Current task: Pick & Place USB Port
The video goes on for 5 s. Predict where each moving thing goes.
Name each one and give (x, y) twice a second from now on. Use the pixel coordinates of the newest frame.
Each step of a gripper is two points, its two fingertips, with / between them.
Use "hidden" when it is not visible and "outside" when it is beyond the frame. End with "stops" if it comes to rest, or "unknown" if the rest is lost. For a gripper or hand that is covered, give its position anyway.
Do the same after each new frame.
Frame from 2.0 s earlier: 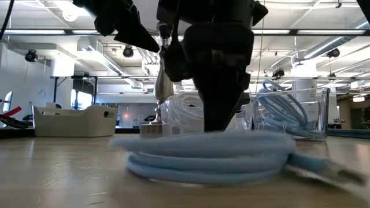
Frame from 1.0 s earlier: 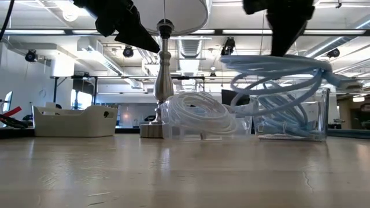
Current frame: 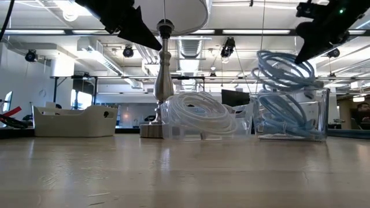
coiled light blue cable: (286, 72) (287, 97) (288, 108) stops
robot's left gripper: (156, 45)/(158, 46) (156, 45)/(158, 46) (156, 44)/(158, 45) (144, 16)/(146, 12) (126, 9)/(126, 5) (104, 13)/(99, 7) (83, 10)/(72, 4) (81, 17)/(73, 12) (88, 35)/(82, 31) (91, 50)/(87, 47) (91, 53)/(87, 49)
robot's right gripper: (295, 63)/(296, 62) (298, 79)/(299, 79) (290, 69)/(294, 68) (279, 45)/(284, 46) (260, 20)/(259, 22) outside outside (271, 19)/(270, 20) (268, 35)/(267, 36) (271, 57)/(271, 58) (273, 49)/(273, 50)

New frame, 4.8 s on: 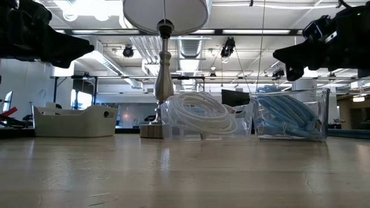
robot's right gripper: (272, 55)/(271, 55) (274, 66)/(273, 67) (279, 85)/(279, 86) (279, 88)/(279, 89) (279, 86)/(279, 87) (280, 72)/(280, 72) (281, 66)/(281, 67) stops

